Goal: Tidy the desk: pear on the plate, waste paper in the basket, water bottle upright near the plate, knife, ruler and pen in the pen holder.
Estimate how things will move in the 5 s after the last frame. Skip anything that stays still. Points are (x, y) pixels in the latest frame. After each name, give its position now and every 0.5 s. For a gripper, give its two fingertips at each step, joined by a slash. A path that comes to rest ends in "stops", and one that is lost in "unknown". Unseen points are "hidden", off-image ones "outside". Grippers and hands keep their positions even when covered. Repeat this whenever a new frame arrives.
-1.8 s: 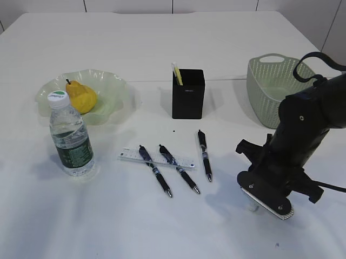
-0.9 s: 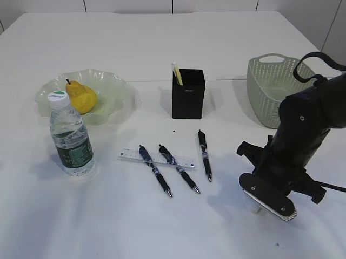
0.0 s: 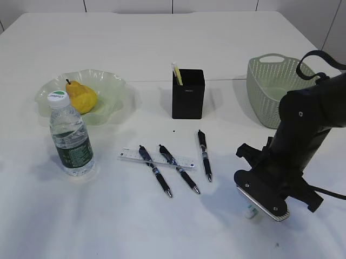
green and white utility knife: (267, 199) (258, 194) (242, 179) (220, 153) (201, 105) (206, 71) (190, 55) (180, 50) (185, 51) (183, 63) (183, 69)
robot's right gripper: (267, 206)/(259, 200) (257, 202)/(250, 195) (237, 186)/(232, 177) (216, 168)/(213, 159) (192, 107)/(194, 98) (201, 77)/(204, 70) (184, 56)/(188, 50) (176, 52)/(180, 46) (181, 53)/(184, 48) (178, 66)/(181, 62) (179, 69)/(182, 65)

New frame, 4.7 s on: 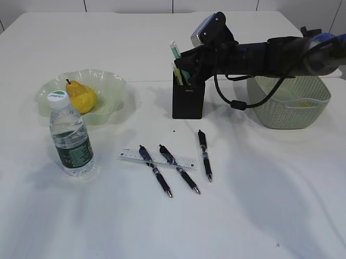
green and white utility knife: (182, 65) (184, 73) (182, 82) (182, 86) (182, 86) (182, 86) (182, 86) (182, 86) (182, 86) (182, 86) hidden
robot's right gripper: (178, 64)/(182, 60) (180, 72)/(184, 67) (180, 73)/(186, 67) (176, 72)/(182, 66) (183, 55)/(191, 50) (199, 66)/(207, 63) (193, 93)/(202, 86) (184, 108)/(192, 98) (193, 131)/(199, 121) (188, 132)/(194, 119) (181, 126)/(188, 113)

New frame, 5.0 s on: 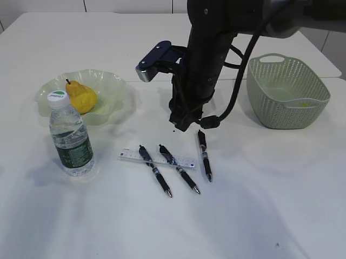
robot's right gripper: (181, 126)/(188, 114) (184, 132)/(194, 120) (171, 136)/(183, 126) (177, 139)/(188, 129) (198, 115)/(210, 108) (204, 116)/(217, 109) (192, 116)/(204, 107) (172, 113)/(181, 101) (168, 104)/(175, 91) (179, 104)/(184, 91) (182, 106)/(185, 92)

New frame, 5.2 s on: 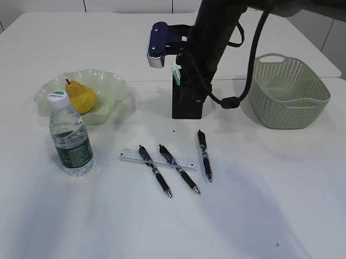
robot's right gripper: (185, 105)/(184, 91) (181, 106)/(180, 92) (175, 108)/(175, 94) (139, 112)/(142, 93) (133, 127)/(138, 109) (127, 141)/(133, 123) (119, 147)/(126, 130) (120, 153)/(126, 135) (122, 157)/(129, 138) (124, 157)/(130, 138) (121, 160)/(127, 141)

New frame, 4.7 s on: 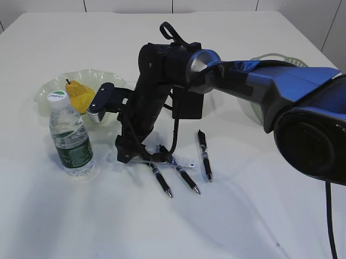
clear plastic ruler: (157, 159) (157, 159) (157, 159) (158, 159) (159, 158) (159, 156) (158, 152) (159, 142) (170, 127) (189, 104) (215, 72)
robot's right gripper: (123, 158)/(129, 139) (122, 162)/(128, 143) (122, 165)/(128, 146) (123, 163)/(127, 148) (124, 161)/(127, 149) (125, 161)/(128, 149) (120, 147)/(123, 136) (121, 148)/(124, 137) (125, 131)/(129, 121) (152, 101)/(156, 91) (182, 59)/(188, 51)

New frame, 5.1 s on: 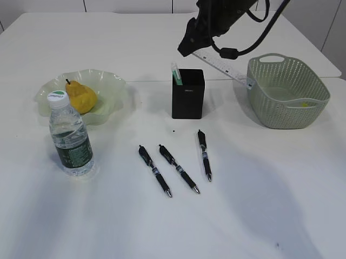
clear plastic ruler: (218, 65) (204, 39) (184, 41) (182, 49) (181, 62) (182, 64) (183, 65) (184, 71) (185, 82) stops
robot's right gripper: (184, 50)/(190, 44) (178, 10)/(186, 6) (167, 9)/(176, 6) (168, 18)/(177, 16) (168, 33)/(176, 31) (169, 36)/(177, 33) (171, 37)/(179, 34) (170, 37)/(179, 34) (170, 37)/(179, 35) (167, 25)/(177, 22) (172, 21)/(183, 18)

